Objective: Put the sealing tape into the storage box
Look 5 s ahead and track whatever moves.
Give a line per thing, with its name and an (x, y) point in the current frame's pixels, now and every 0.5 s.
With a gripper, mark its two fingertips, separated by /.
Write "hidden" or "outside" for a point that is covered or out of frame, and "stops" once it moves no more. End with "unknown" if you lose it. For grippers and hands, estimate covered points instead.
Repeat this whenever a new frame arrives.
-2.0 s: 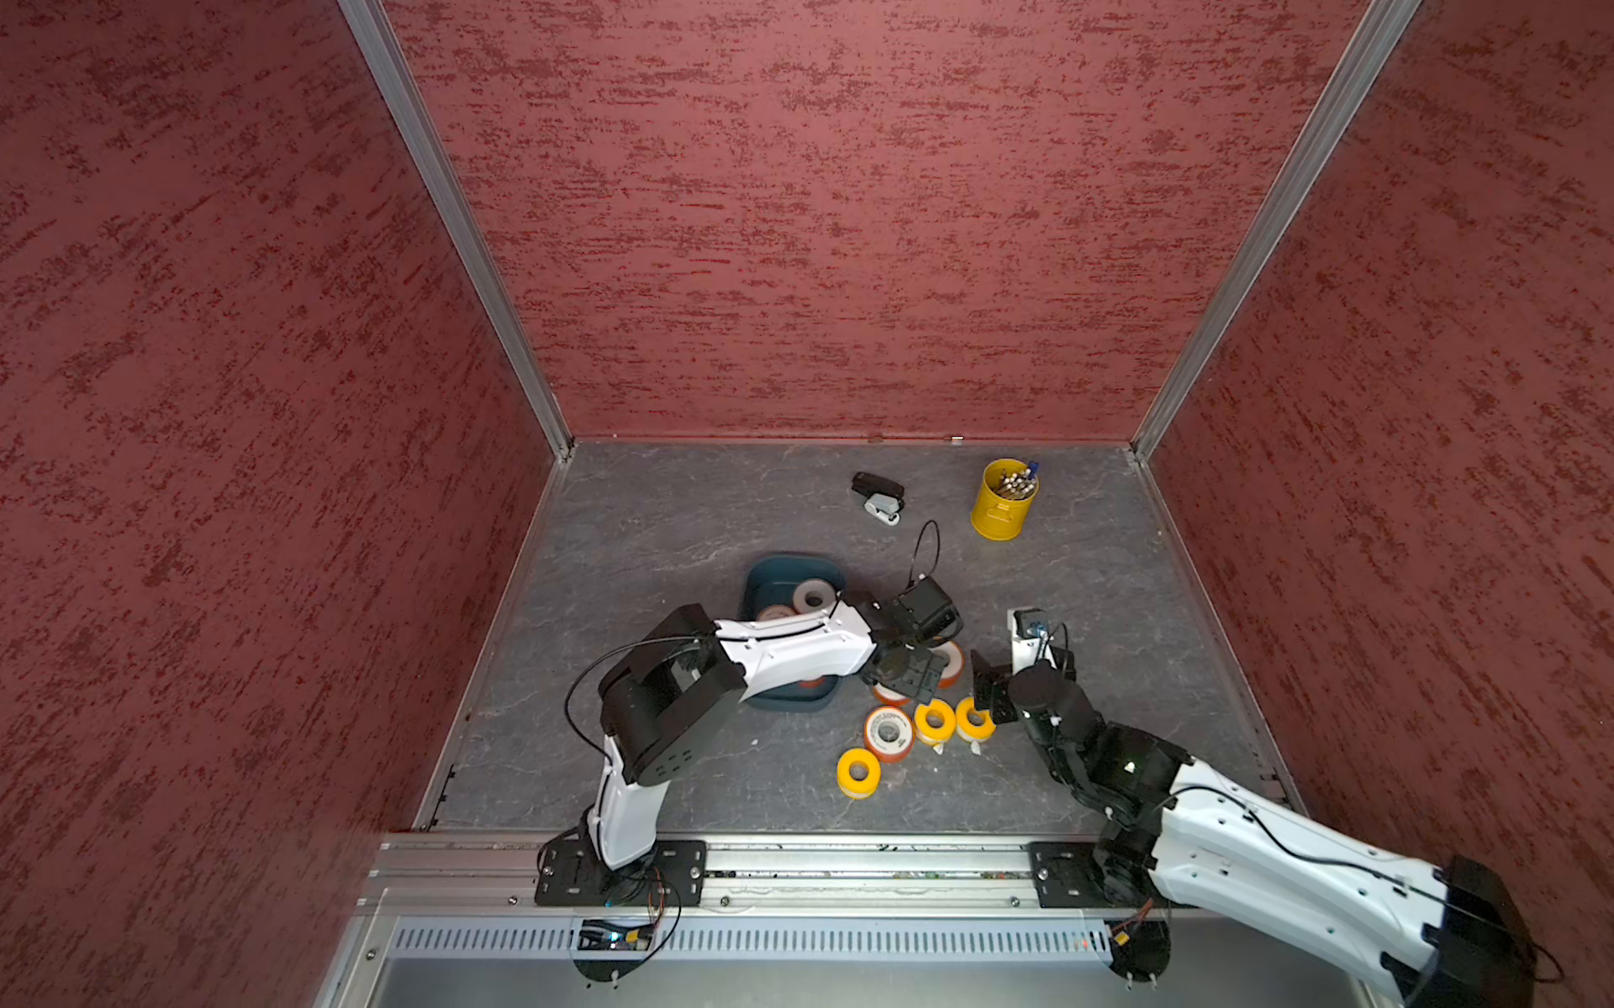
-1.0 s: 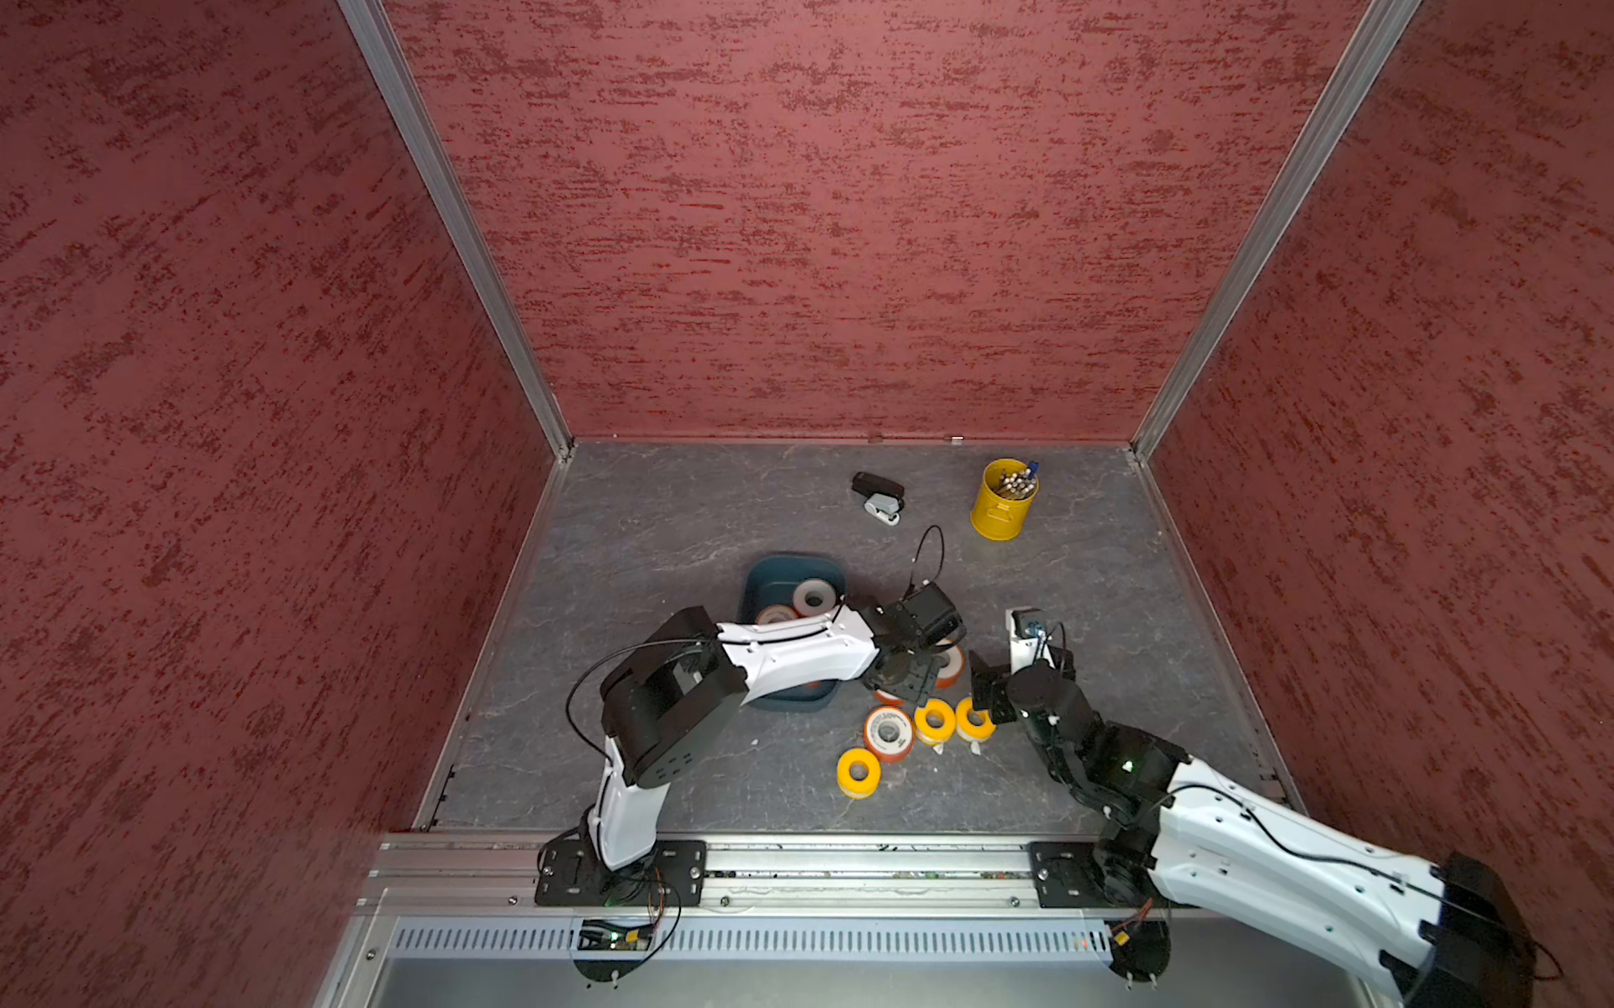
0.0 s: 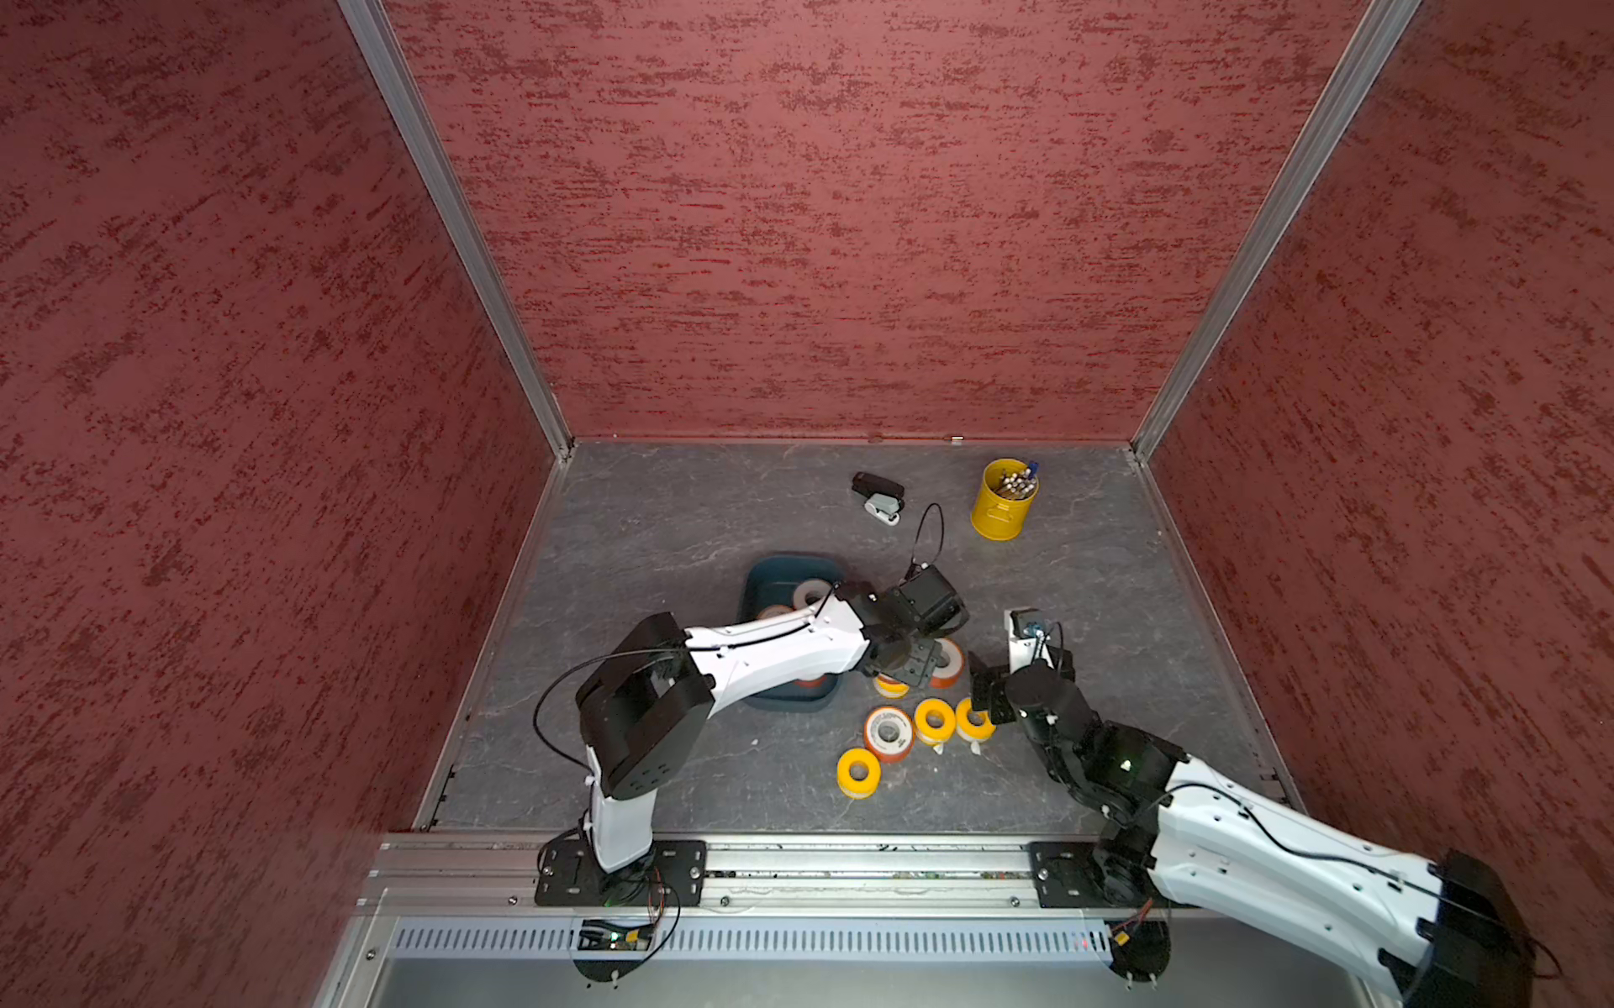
orange and white tape roll: (898, 655) (838, 643) hidden hidden hidden hidden hidden hidden (769, 678) stops
robot's left gripper: (874, 644)/(920, 665) (829, 622)/(878, 638) (756, 648)/(807, 656) (770, 649)/(827, 658) (778, 645)/(837, 656) (784, 648)/(833, 658) (782, 641)/(826, 649) (749, 662)/(795, 668) (742, 681)/(788, 687) (744, 685)/(789, 692) (754, 673)/(799, 679)

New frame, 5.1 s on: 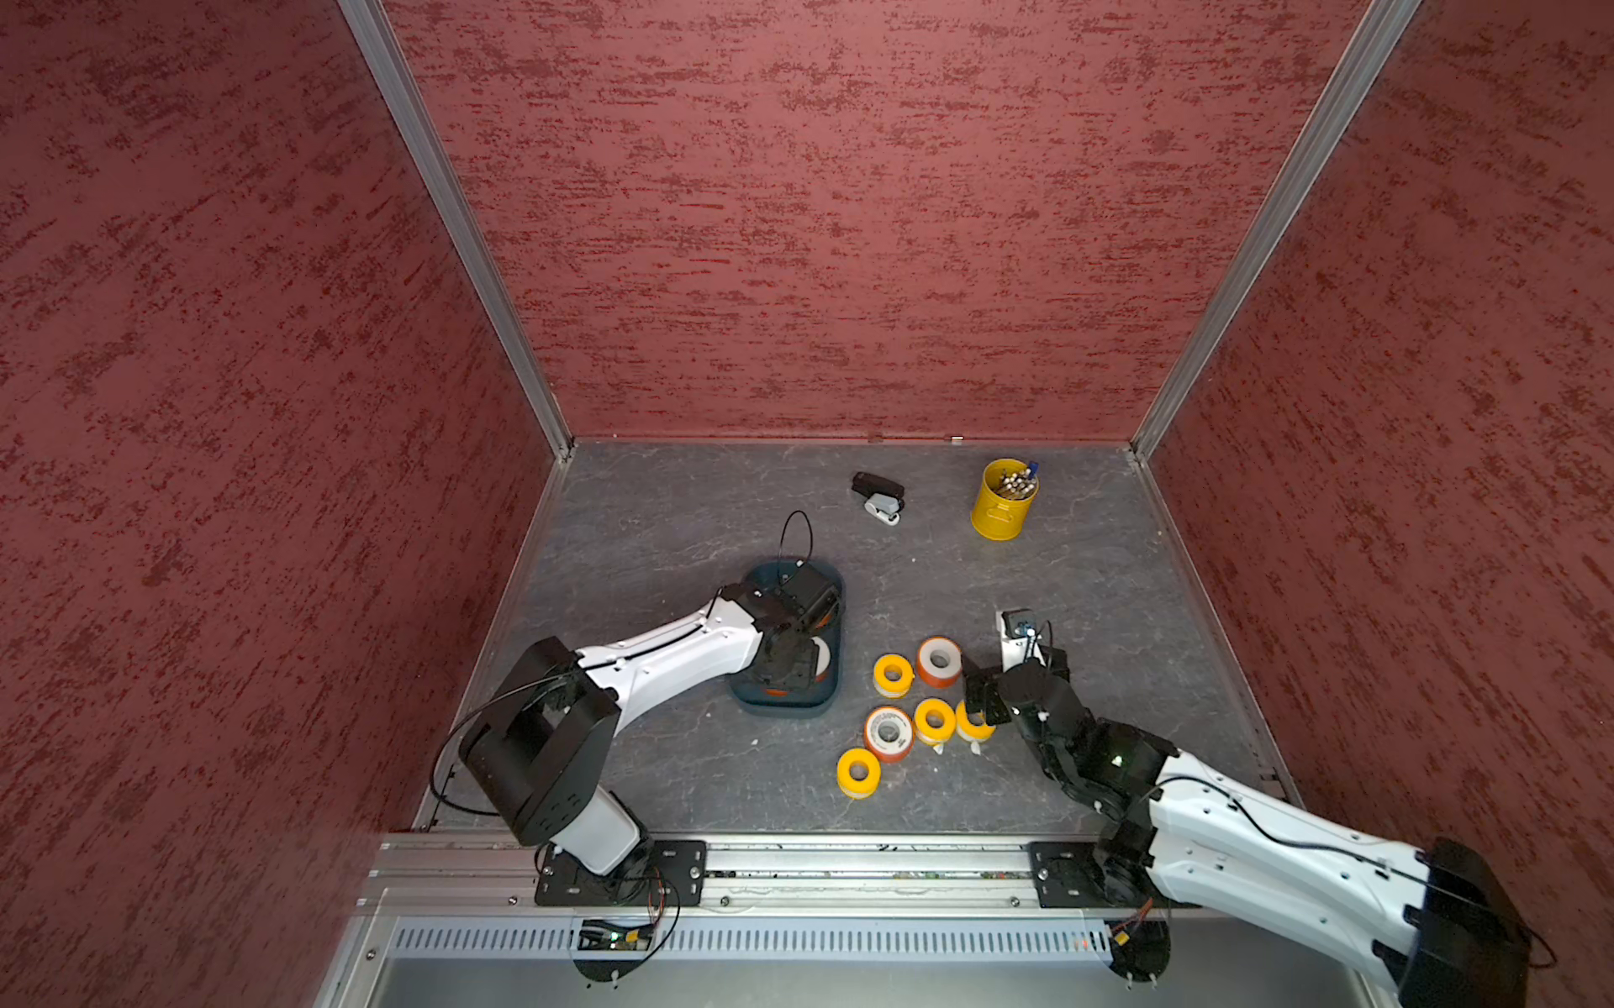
robot's left gripper: (756, 671)/(800, 677) (748, 668)/(795, 674) (743, 681)/(789, 688) (739, 680)/(796, 687) (735, 659)/(795, 665) (702, 647)/(768, 651) (654, 637)/(729, 644) (641, 638)/(716, 641) stops
robot's right gripper: (965, 658)/(1025, 646) (964, 658)/(1025, 647) (963, 659)/(1024, 647) (963, 659)/(1024, 647) (962, 660)/(1024, 647) (939, 651)/(1001, 633) (893, 626)/(951, 602) (890, 616)/(945, 598) (907, 628)/(956, 618) (913, 657)/(961, 647) (916, 662)/(957, 656)

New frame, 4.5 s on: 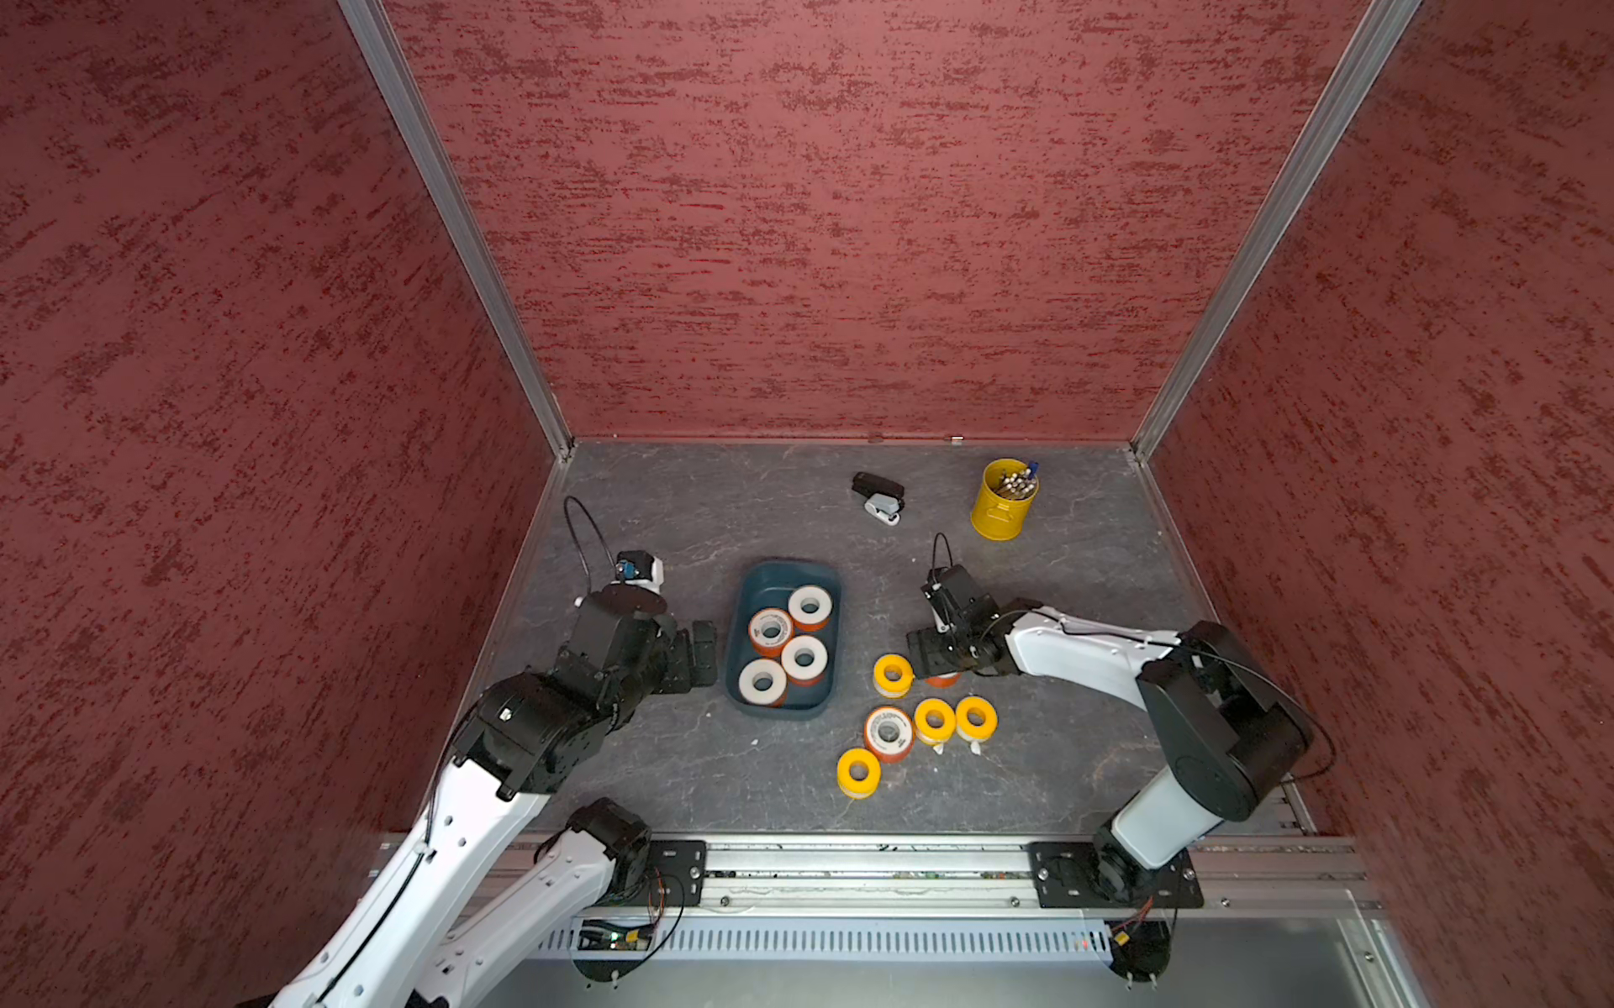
orange and white tape roll: (941, 665) (944, 670) (938, 652) (904, 614) (852, 597) (809, 586) (807, 591) stops
robot's right gripper: (913, 657)/(961, 647) (916, 662)/(957, 656) (920, 662)/(961, 655) (867, 591)/(907, 581) (793, 577)/(832, 563) (784, 589)/(820, 572) (787, 594)/(822, 576) (790, 598)/(825, 579) (788, 600)/(827, 578) (789, 597)/(830, 574) (831, 587)/(877, 563)

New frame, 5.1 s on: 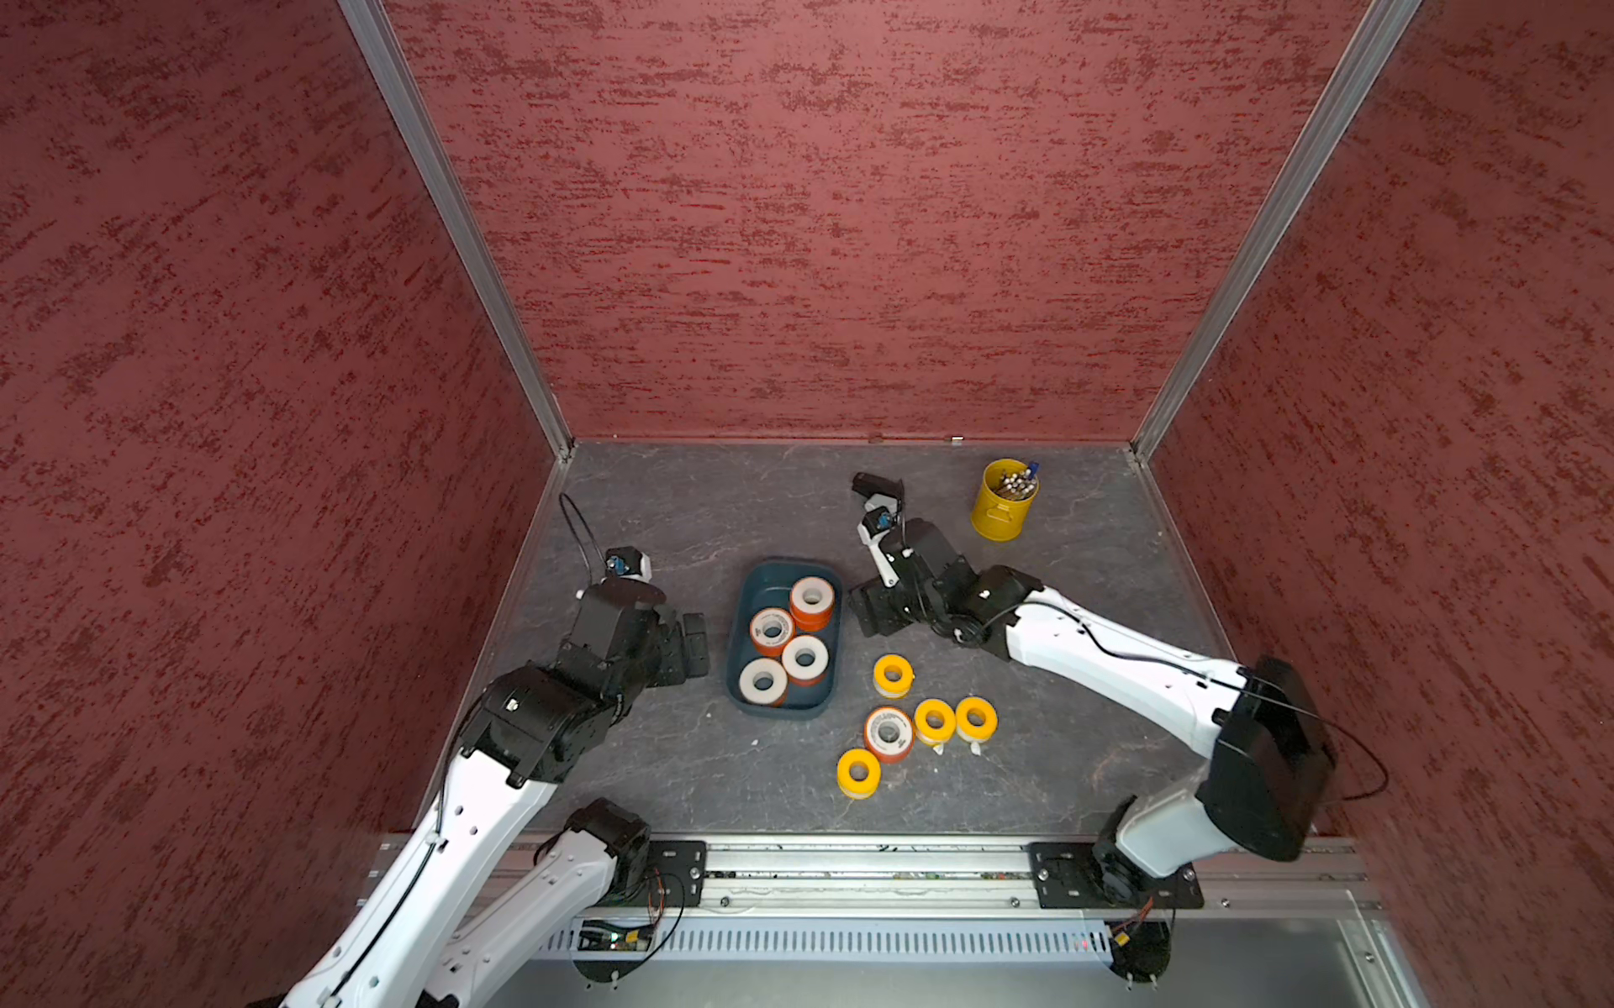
orange and white tape roll: (888, 733) (888, 733) (888, 733) (888, 733) (888, 733) (888, 737) (888, 738) (888, 734) (882, 699) (808, 650) (777, 633)
robot's left gripper: (627, 633)/(701, 625) (631, 634)/(704, 627) (655, 636)/(726, 636) (792, 647)/(853, 672) (869, 688)/(927, 719) (872, 706)/(929, 740) (860, 721)/(912, 754) (861, 723)/(903, 748) (871, 685)/(915, 710) (779, 640)/(825, 652) (749, 629)/(794, 639)
robot's right gripper: (849, 600)/(896, 576) (933, 659)/(984, 640) (955, 665)/(1007, 652) stops

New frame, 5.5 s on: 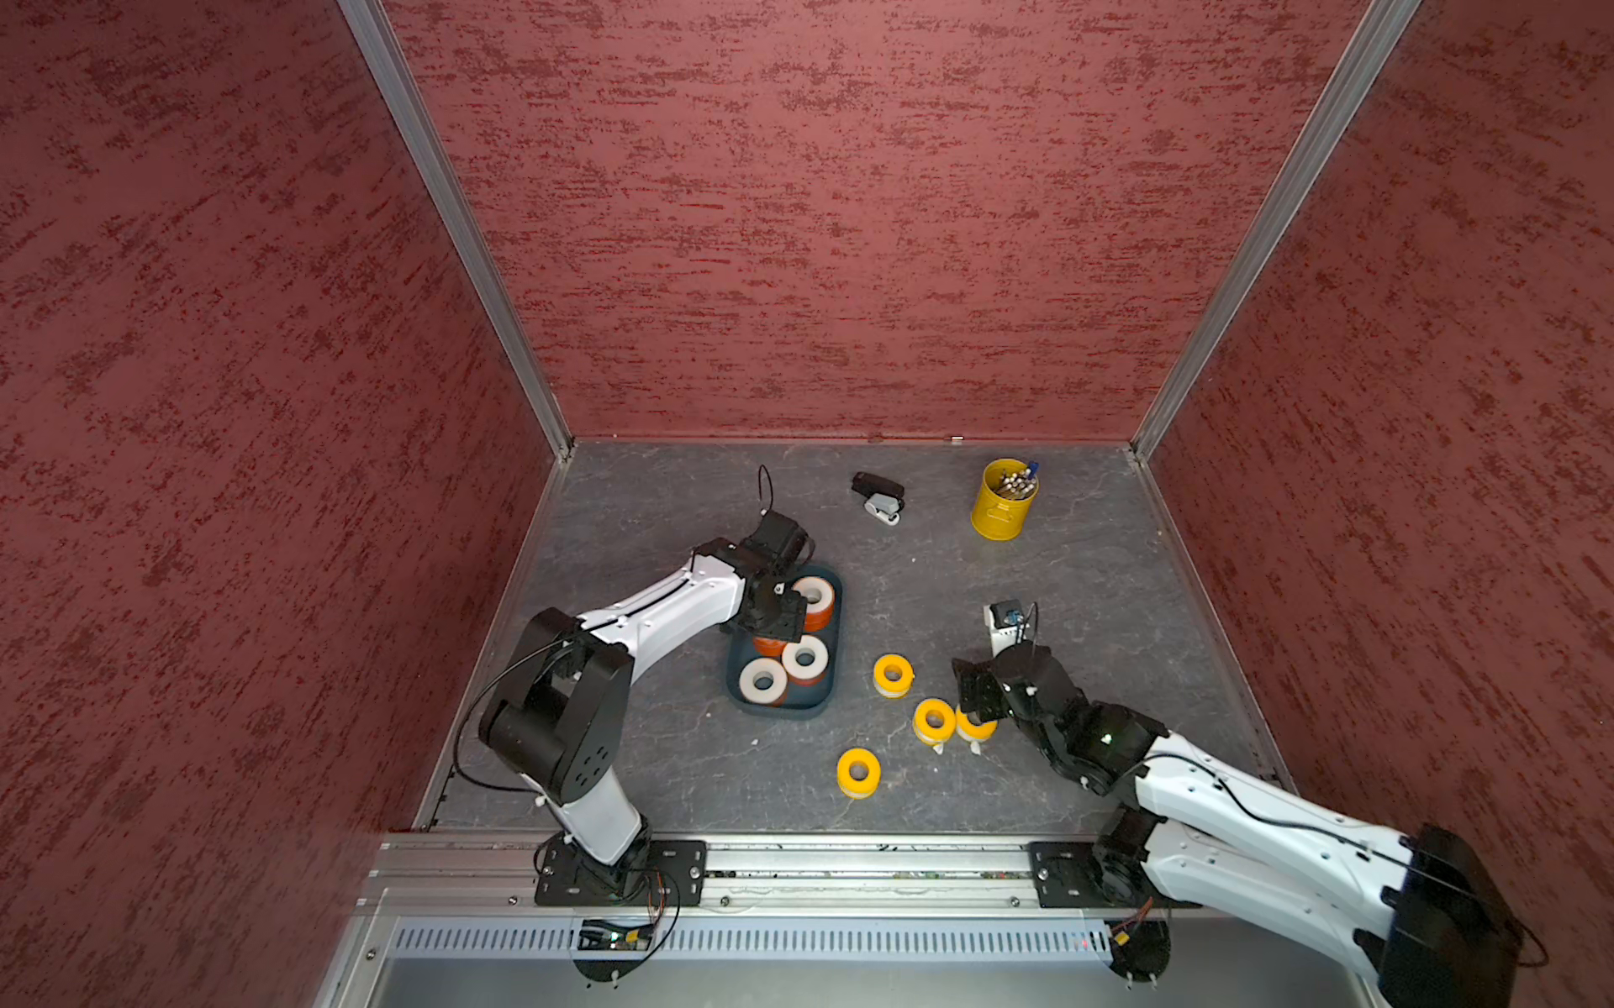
robot's left gripper: (751, 622)/(794, 629) (751, 620)/(794, 626) (750, 618)/(792, 624) (747, 616)/(796, 623) (758, 604)/(810, 612) (731, 594)/(790, 600) (666, 623)/(732, 626) (657, 635)/(723, 637) stops
robot's right gripper: (954, 663)/(1008, 651) (953, 664)/(1008, 651) (953, 664)/(1007, 651) (953, 664)/(1007, 651) (953, 664)/(1007, 651) (953, 664)/(1007, 651) (952, 666)/(1007, 653) (947, 667)/(1002, 653) (939, 680)/(993, 673) (950, 697)/(1004, 695) (951, 716)/(999, 716)

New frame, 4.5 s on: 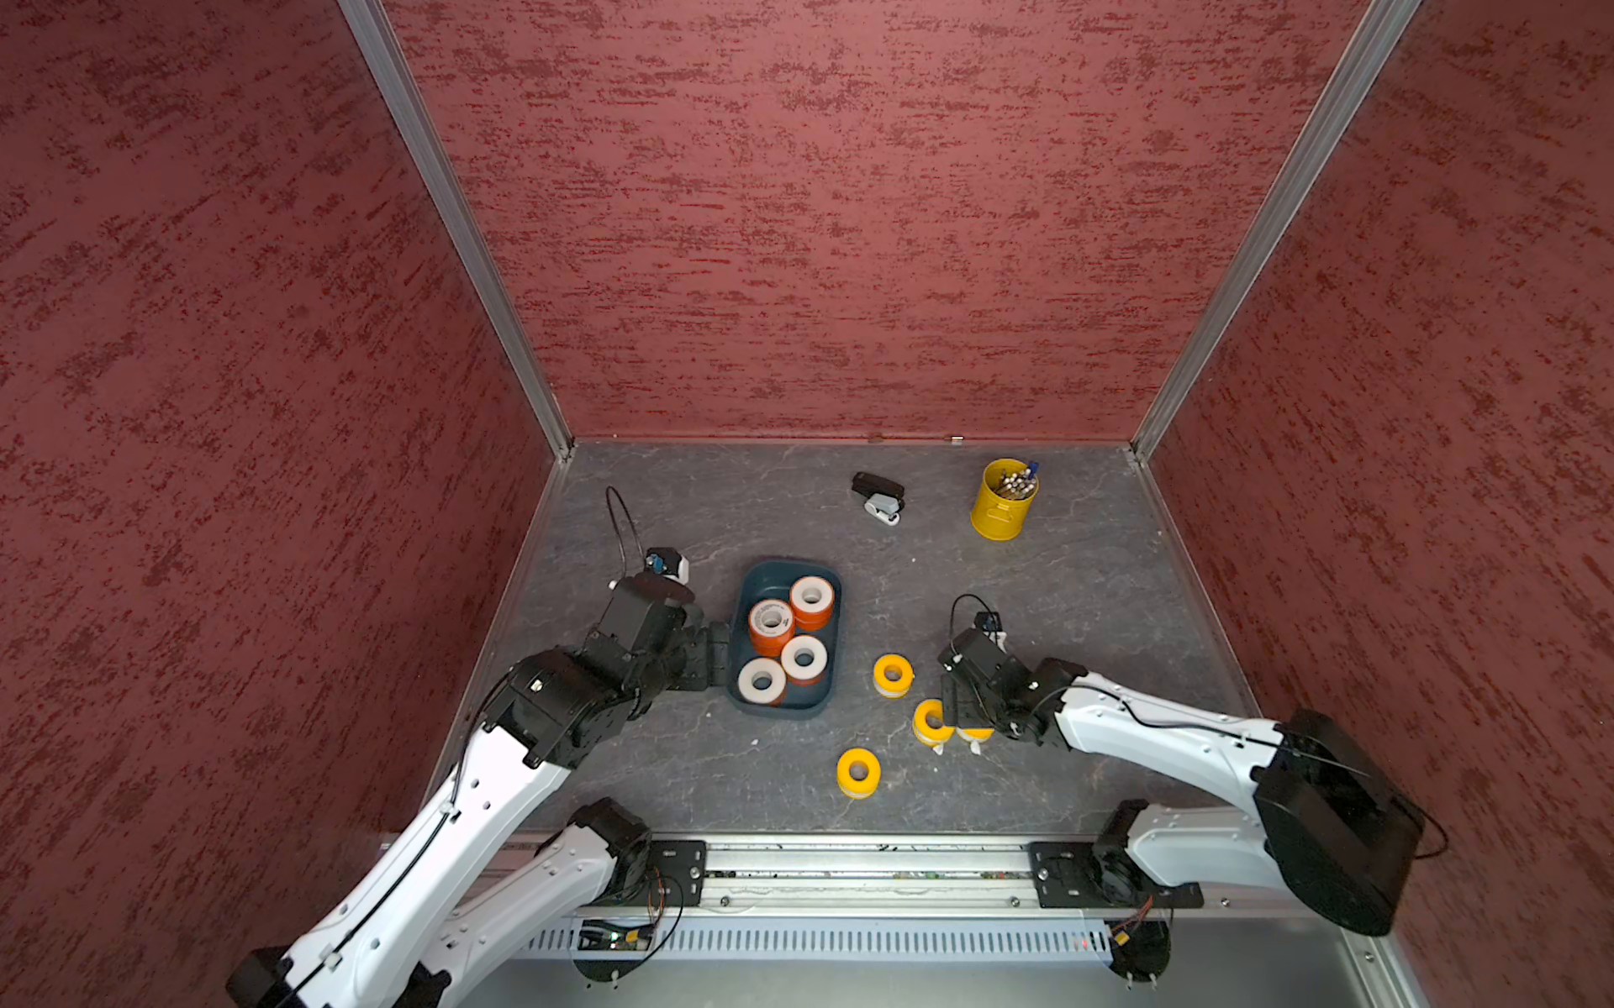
yellow tape roll: (976, 721) hidden hidden hidden hidden hidden (804, 640) stops
robot's right gripper: (950, 697)/(1004, 695) (951, 716)/(999, 716) (957, 716)/(993, 716) (928, 663)/(963, 660) (813, 621)/(844, 610) (786, 644)/(815, 629) (790, 652)/(818, 634) (787, 661)/(818, 641) (788, 659)/(821, 636) stops

